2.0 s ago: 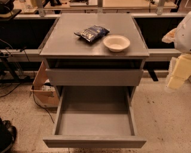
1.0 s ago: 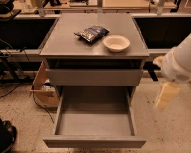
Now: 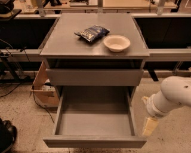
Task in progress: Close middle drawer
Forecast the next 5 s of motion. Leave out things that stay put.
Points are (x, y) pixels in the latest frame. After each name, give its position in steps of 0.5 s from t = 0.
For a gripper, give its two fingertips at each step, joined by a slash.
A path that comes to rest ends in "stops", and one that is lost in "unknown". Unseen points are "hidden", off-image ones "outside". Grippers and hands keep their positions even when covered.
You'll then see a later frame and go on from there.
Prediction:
gray middle drawer: (95, 120) (95, 120) (95, 120) (95, 120) (95, 120) (95, 120) (95, 120) (95, 118) (95, 115) (95, 111) (95, 109)
robot gripper: (145, 136)/(142, 99) (138, 143)/(137, 108) (133, 150)/(131, 117) (132, 149)/(131, 116) (126, 146)/(127, 113) (121, 145)/(125, 115) (118, 142)/(122, 114) (117, 140)/(120, 117) (115, 135)/(117, 123) (114, 126)/(115, 121) (115, 122)/(115, 119)

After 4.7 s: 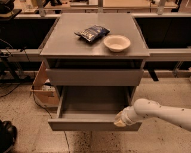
gray middle drawer: (95, 109) (95, 108) (95, 108) (95, 107) (95, 107) (95, 107) (95, 107) (95, 107) (95, 107) (95, 106) (95, 104)
robot gripper: (115, 123)/(115, 119) (115, 121)/(116, 119) (120, 122)/(122, 109) (125, 120)/(128, 102) (127, 113)/(128, 111) (124, 114)/(124, 111) (121, 116)/(121, 114) (119, 120)/(119, 118) (116, 121)/(116, 119) (114, 121)/(114, 119) (111, 117)/(111, 114)

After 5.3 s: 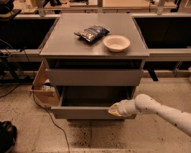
gray middle drawer: (95, 102) (95, 101) (95, 100) (95, 98) (95, 96) (95, 96) (95, 94) stops
robot gripper: (109, 112)/(109, 110) (107, 112)/(108, 110) (105, 111)/(105, 109) (101, 109)/(102, 107) (101, 108)/(101, 106) (98, 107)/(98, 105) (95, 105)/(96, 103) (96, 105)/(97, 103) (97, 104)/(97, 102) (105, 109)/(105, 107) (113, 112)/(114, 110)

